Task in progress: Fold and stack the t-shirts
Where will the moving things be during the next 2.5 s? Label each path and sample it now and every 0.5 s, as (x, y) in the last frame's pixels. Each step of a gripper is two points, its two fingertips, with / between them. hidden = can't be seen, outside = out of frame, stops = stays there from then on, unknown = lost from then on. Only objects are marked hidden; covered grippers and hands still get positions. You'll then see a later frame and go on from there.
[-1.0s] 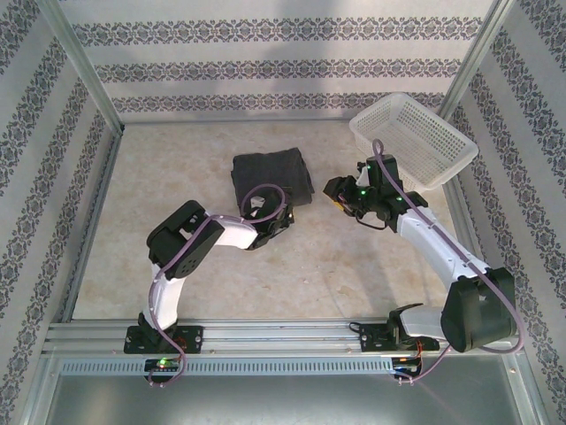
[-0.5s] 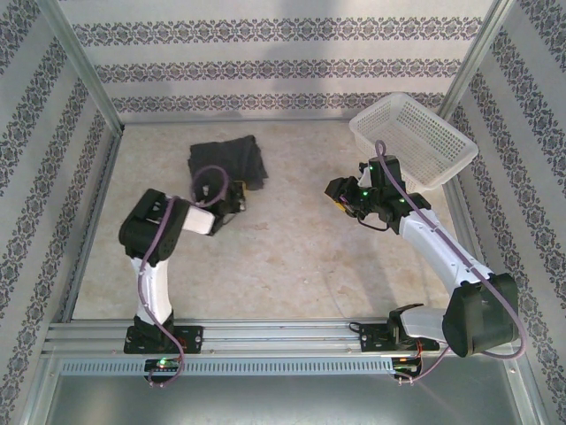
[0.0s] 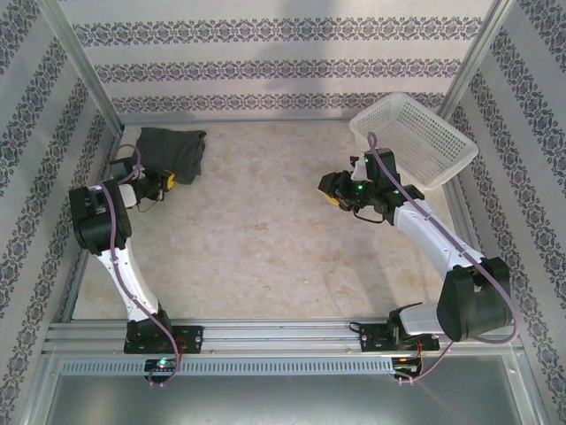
robot's left gripper: (173, 178)/(173, 177) (167, 170)/(167, 169) (163, 179)/(164, 154) (141, 183)/(167, 159) (150, 225)/(181, 218) (158, 211)/(188, 206)
robot's right gripper: (318, 187)/(325, 195) (311, 183)/(318, 190) (305, 167)/(318, 180) (363, 164)/(391, 178) (375, 204)/(407, 208) (374, 197)/(404, 201)

